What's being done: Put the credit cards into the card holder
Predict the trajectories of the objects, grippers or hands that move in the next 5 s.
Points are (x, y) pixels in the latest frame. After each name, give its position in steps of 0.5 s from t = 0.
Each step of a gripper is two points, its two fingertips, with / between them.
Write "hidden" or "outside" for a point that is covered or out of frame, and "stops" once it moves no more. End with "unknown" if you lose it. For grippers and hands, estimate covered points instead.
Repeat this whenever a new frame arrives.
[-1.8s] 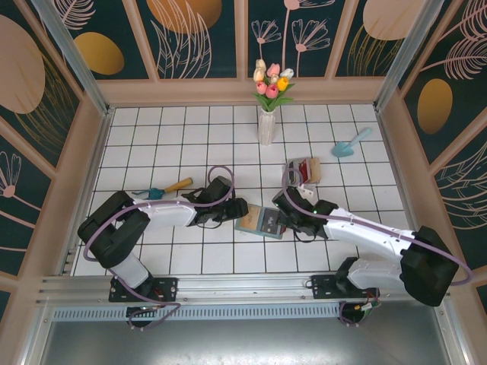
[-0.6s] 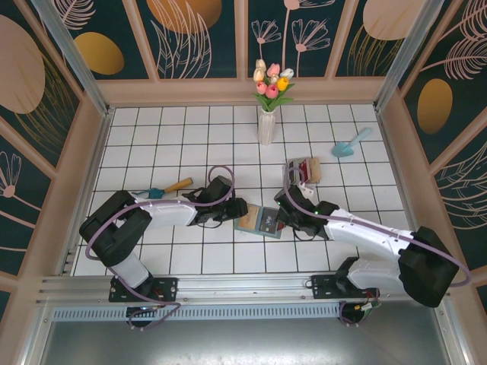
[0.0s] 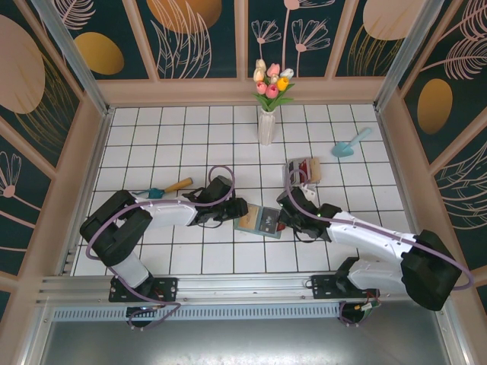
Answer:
red credit card: (279, 221) (279, 220) (277, 219) (273, 215) (270, 211) (268, 213) (265, 215) (262, 216) (256, 216) (252, 216) (251, 217)
robot's right gripper: (288, 214)/(289, 214) (287, 213)/(287, 213) (283, 213)/(284, 213) (280, 208)/(280, 209) (268, 204)/(269, 204) (274, 206)/(274, 206) (272, 212)/(273, 212) (269, 212)/(270, 213) (264, 215)/(264, 216) (261, 214)/(261, 214) (264, 214)/(265, 214)

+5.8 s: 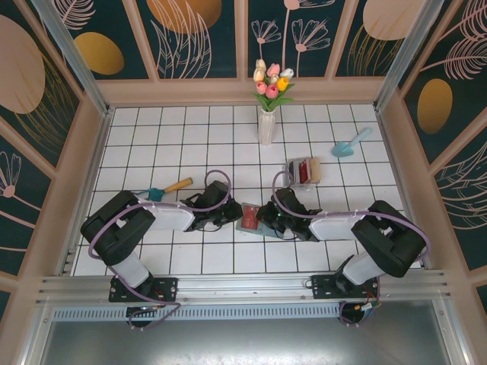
clear plastic card box: (303, 173) hidden (301, 174) (301, 174) (298, 176) (285, 179) (285, 179) (286, 179) (287, 179) (289, 178) (292, 177)
robot's left gripper: (239, 214)/(241, 213) (233, 207)/(242, 204) (251, 189)/(261, 185) (253, 189)/(263, 185) (249, 190)/(259, 187) (243, 191)/(253, 187) stops
robot's right gripper: (258, 215)/(259, 215) (277, 173)/(288, 178) (290, 168)/(301, 168) (290, 169)/(299, 168) (284, 171)/(289, 170) (271, 178)/(279, 176) (273, 179)/(283, 176) (276, 176)/(285, 173) (279, 174)/(283, 172) (281, 170)/(283, 170) (279, 164)/(279, 164)

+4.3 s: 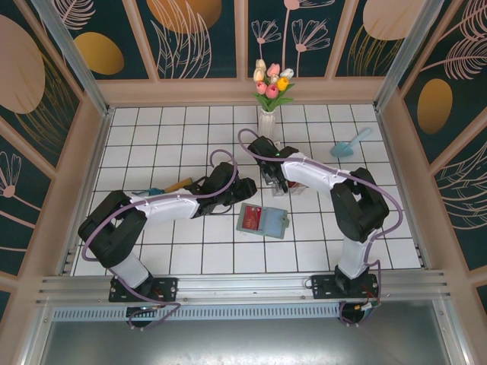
plain black credit card: (276, 180) (274, 178) (271, 177) (266, 179) (263, 182) (260, 197) (259, 212) (261, 215) (264, 218) (267, 220) (270, 222)
robot's left gripper: (243, 191)/(253, 187) (243, 191)/(253, 187) (248, 186)/(257, 179) (258, 176)/(261, 171) (259, 177)/(260, 175) (252, 193)/(252, 193) (256, 208)/(256, 208) (257, 214)/(257, 213) (260, 215)/(260, 215) (263, 217)/(264, 216) (269, 220)/(272, 218)
robot's right gripper: (280, 172)/(282, 171) (281, 168)/(281, 168) (280, 169)/(280, 169) (273, 176)/(273, 176) (273, 177)/(273, 177) (285, 199)/(291, 204) (287, 212)/(294, 217) (286, 216)/(292, 220) (285, 220)/(289, 223) stops

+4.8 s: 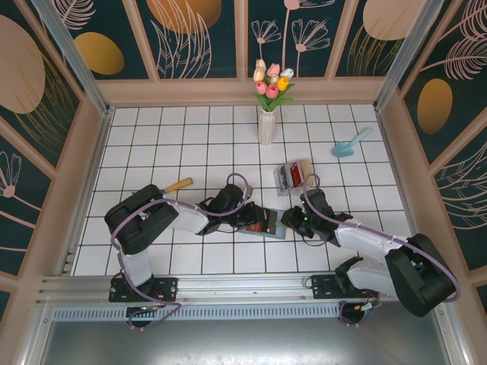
red credit card: (255, 220) (256, 221) (256, 221) (257, 221) (254, 219) (254, 218) (254, 218) (253, 218) (248, 221) stops
robot's left gripper: (264, 218)/(266, 217) (269, 220)/(274, 217) (264, 219)/(272, 217) (268, 219)/(278, 218) (263, 216)/(276, 215) (257, 210)/(271, 210) (242, 208)/(256, 206) (243, 212)/(253, 210) (240, 215)/(249, 212) (230, 217)/(242, 212) (224, 203)/(239, 197)
robot's right gripper: (284, 219)/(290, 223) (284, 218)/(291, 223) (283, 218)/(291, 223) (283, 218)/(290, 223) (288, 218)/(296, 223) (284, 214)/(295, 219) (271, 219)/(287, 222) (288, 221)/(301, 224) (301, 221)/(308, 223) (312, 166)/(324, 170) (301, 162)/(315, 165)

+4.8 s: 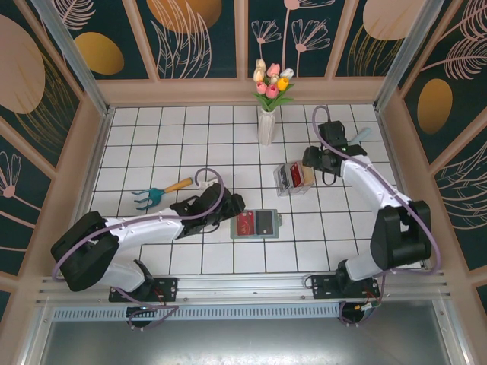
black VIP card: (284, 177) (283, 177) (282, 177) (282, 177) (282, 177) (284, 176) (277, 174) (270, 173) (264, 172) stops
robot's left gripper: (225, 208)/(240, 202) (225, 202)/(240, 197) (224, 203)/(240, 198) (224, 203)/(240, 198) (224, 203)/(240, 197) (224, 203)/(240, 198) (223, 204)/(239, 198) (224, 199)/(241, 192) (245, 176)/(252, 168) (252, 168)/(252, 168) (249, 177)/(252, 172)
robot's right gripper: (309, 159)/(323, 162) (279, 165)/(291, 165) (283, 174)/(294, 172) (285, 173)/(293, 171) (288, 172)/(293, 171) (290, 169)/(293, 168) (288, 168)/(289, 167) (284, 159)/(285, 160) (268, 167)/(268, 167) (265, 166)/(266, 167) (266, 171)/(266, 171)

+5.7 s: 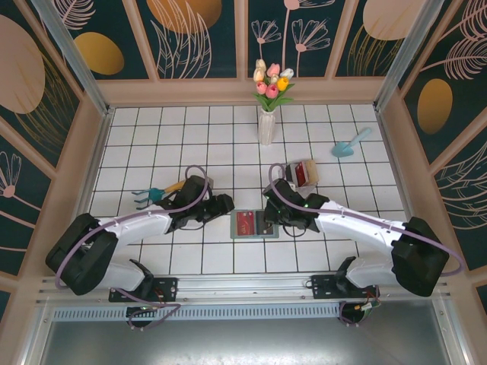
plain black credit card: (264, 223) (264, 223) (263, 223) (263, 223) (263, 223) (262, 223) (261, 223) (260, 221) (258, 218) (256, 215) hidden
black VIP card: (269, 216) (275, 218) (275, 218) (273, 218) (275, 218) (276, 218) (274, 218) (270, 217) (265, 214) (259, 211) (251, 212)
robot's left gripper: (220, 211)/(232, 205) (225, 218)/(237, 214) (227, 219)/(237, 216) stops
robot's right gripper: (272, 213)/(272, 213) (282, 214)/(282, 215) (280, 213)/(281, 214) (279, 213)/(279, 213) (280, 211)/(281, 212) (281, 214)/(282, 214) (278, 213)/(279, 213) (275, 211)/(276, 211) (272, 208)/(272, 208) (261, 208)/(262, 208) (256, 206)/(257, 206)

